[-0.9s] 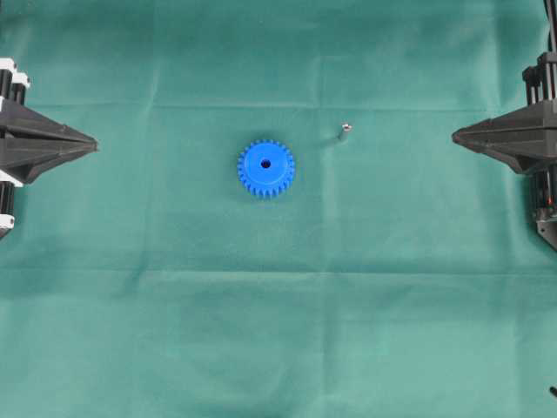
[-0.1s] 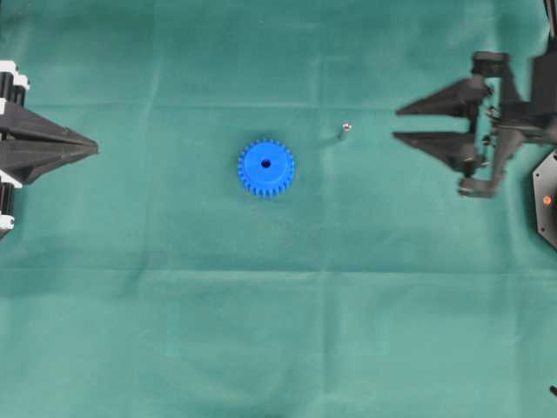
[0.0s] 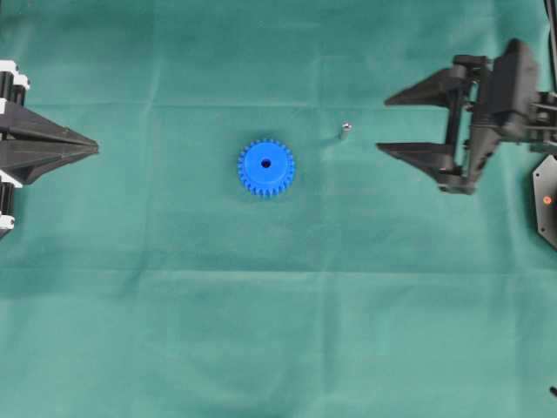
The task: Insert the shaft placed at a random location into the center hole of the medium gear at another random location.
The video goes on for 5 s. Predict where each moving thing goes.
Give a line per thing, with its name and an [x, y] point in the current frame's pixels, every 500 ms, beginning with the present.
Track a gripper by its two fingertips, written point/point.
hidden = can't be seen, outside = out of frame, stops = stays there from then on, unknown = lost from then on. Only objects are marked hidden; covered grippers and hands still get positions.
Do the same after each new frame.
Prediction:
small metal shaft: [345, 132] [345, 132] [345, 132] [344, 129] [343, 120] [343, 116] [327, 126] [291, 143] [266, 157] stops
robot's right gripper: [372, 150]/[380, 95] [343, 145]/[353, 96] [335, 146]/[345, 102] [338, 127]/[340, 120] [336, 121]/[338, 113] [340, 112]/[341, 104] [316, 129]/[318, 121] [264, 150]/[265, 141] [255, 156]/[256, 148] stops

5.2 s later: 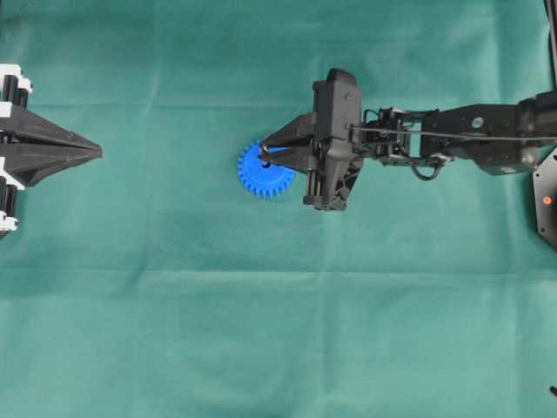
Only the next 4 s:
small metal shaft: [265, 154] [264, 156] [264, 157] [264, 158] [265, 161] [266, 163] stops
robot's right gripper: [254, 153]/[255, 145] [255, 151]/[256, 142] [254, 156]/[254, 148] [255, 159]/[256, 151] [256, 162]/[257, 154] [256, 163]/[257, 155] [252, 176]/[257, 132] [269, 168]/[274, 121] [310, 168]/[315, 120]

